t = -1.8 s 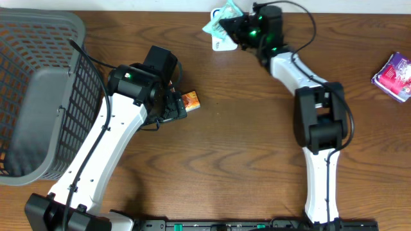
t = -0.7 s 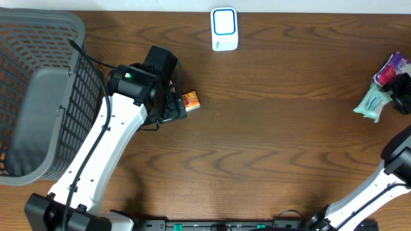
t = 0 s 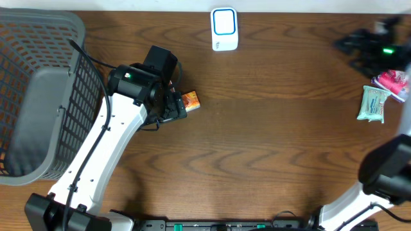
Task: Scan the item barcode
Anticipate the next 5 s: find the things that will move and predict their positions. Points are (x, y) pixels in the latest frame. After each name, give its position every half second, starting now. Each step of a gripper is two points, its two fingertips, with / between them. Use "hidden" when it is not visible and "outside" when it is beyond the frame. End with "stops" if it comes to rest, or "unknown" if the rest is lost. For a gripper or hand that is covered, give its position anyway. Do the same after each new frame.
small orange pack: (189, 102) (189, 102) (189, 102) (189, 103) (190, 103) (216, 101) (234, 100) (230, 98) (223, 101) (229, 89) hidden
red candy bar: (170, 91) (170, 91) (170, 91) (170, 91) (170, 91) (191, 93) stops
right gripper: (350, 64)/(335, 45) (241, 69)/(225, 62) (206, 101)/(193, 89) (198, 110)/(186, 96) (195, 108)/(188, 97) (222, 98)/(218, 92) (251, 102)/(234, 95) (235, 101)/(226, 98) (226, 105)/(221, 101) (232, 91)/(227, 88) (239, 41)/(230, 39)

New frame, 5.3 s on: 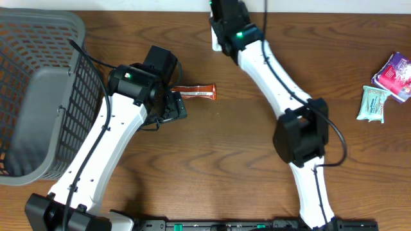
red candy bar: (193, 92) (193, 92) (193, 92) (193, 92) (193, 92) (193, 92) (193, 94) (194, 96) (196, 98) (195, 103) (195, 105)
right gripper: (226, 27)/(217, 27) (242, 33)/(233, 33) (321, 47)/(312, 46) (361, 68)/(343, 59) (303, 70)/(280, 59) (226, 69)/(208, 65) (211, 86)/(192, 86) (209, 86)/(192, 86) (207, 81)/(192, 80) (209, 102)/(192, 105) (198, 97)/(186, 97)

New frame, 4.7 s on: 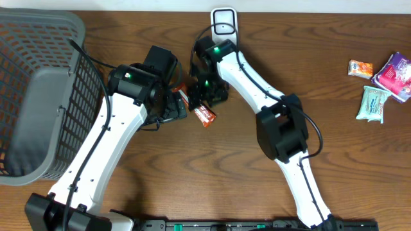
red candy bar: (195, 105) (195, 105) (208, 101) (228, 89) (238, 82) (238, 82) (228, 83) (238, 84) hidden hidden (241, 110)
right gripper: (209, 105)/(191, 108) (191, 92)/(183, 89) (205, 91)/(199, 89) (229, 85)/(219, 85) (242, 83)/(228, 82) (246, 87)/(228, 83) (234, 90)/(225, 88) (240, 88)/(234, 88) (227, 94)/(219, 97) (224, 99)/(216, 103) (230, 107)/(217, 112)

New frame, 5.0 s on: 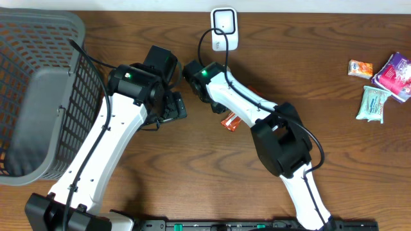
red candy bar: (241, 110) (241, 110) (243, 112) (247, 116) (247, 112) (232, 98) (217, 34) (219, 22) (283, 29) (346, 60) (359, 93)
right gripper: (230, 107)/(217, 112) (247, 96)/(228, 97) (252, 100)/(233, 100) (250, 111)/(235, 112) (250, 107)/(239, 107) (235, 92)/(228, 92) (221, 28)/(218, 24) (222, 17)/(220, 12) (287, 27)/(286, 22) (355, 50)/(353, 43) (377, 75)/(366, 62)

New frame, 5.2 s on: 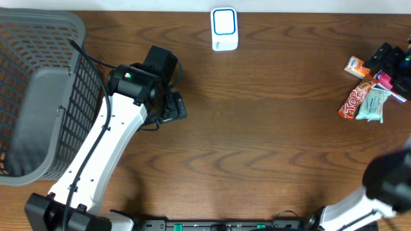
right gripper: (379, 80)/(363, 65) (323, 142)/(319, 119) (319, 205)/(314, 173) (306, 183)/(317, 159) (293, 161)/(319, 145) (283, 144)/(320, 133) (281, 136)/(317, 125) (284, 135)/(321, 126) (287, 135)/(325, 127) (290, 134)/(329, 128) (292, 133)/(330, 128)

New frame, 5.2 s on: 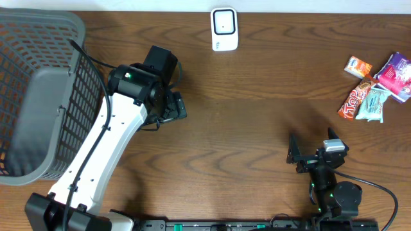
left gripper: (154, 119)/(181, 114) (154, 120)/(181, 114) (154, 120)/(180, 115) (145, 124)/(175, 121) (134, 129)/(170, 130) (125, 133)/(164, 136) (122, 130)/(159, 135) (119, 128)/(155, 133) (116, 129)/(152, 132) (110, 130)/(148, 131) (110, 129)/(147, 131)

